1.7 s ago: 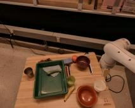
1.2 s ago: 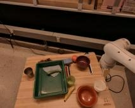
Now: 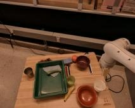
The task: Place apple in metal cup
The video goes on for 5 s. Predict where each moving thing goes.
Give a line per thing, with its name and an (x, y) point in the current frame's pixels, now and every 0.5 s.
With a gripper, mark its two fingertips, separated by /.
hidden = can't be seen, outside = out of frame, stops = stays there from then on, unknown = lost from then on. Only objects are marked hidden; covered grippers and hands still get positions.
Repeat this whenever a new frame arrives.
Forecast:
robot's right gripper: (102, 75)/(99, 63) (98, 68)/(95, 57) (95, 64)/(90, 53) (93, 59)/(87, 49) (92, 58)/(87, 48) (91, 57)/(84, 48) (88, 56)/(82, 47) (88, 56)/(81, 47) (87, 56)/(81, 48) stops

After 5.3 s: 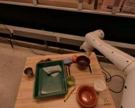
robot's right gripper: (86, 57)/(80, 49) (86, 57)/(79, 49) (85, 58)/(77, 48) (79, 55)/(73, 45) (77, 56)/(74, 44) (76, 58)/(75, 46) (74, 59)/(72, 48) (74, 61)/(74, 50) (75, 63)/(75, 52) stops

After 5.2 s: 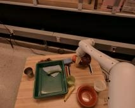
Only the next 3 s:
red apple: (75, 58) (75, 57) (75, 56) (75, 56) (75, 55) (75, 54) (75, 53)
robot's right gripper: (76, 63)/(75, 52) (76, 62)/(75, 51) (75, 62)/(74, 52) (75, 62)/(73, 53) (74, 59)/(74, 56) (74, 55)/(74, 55) (74, 52)/(74, 51)

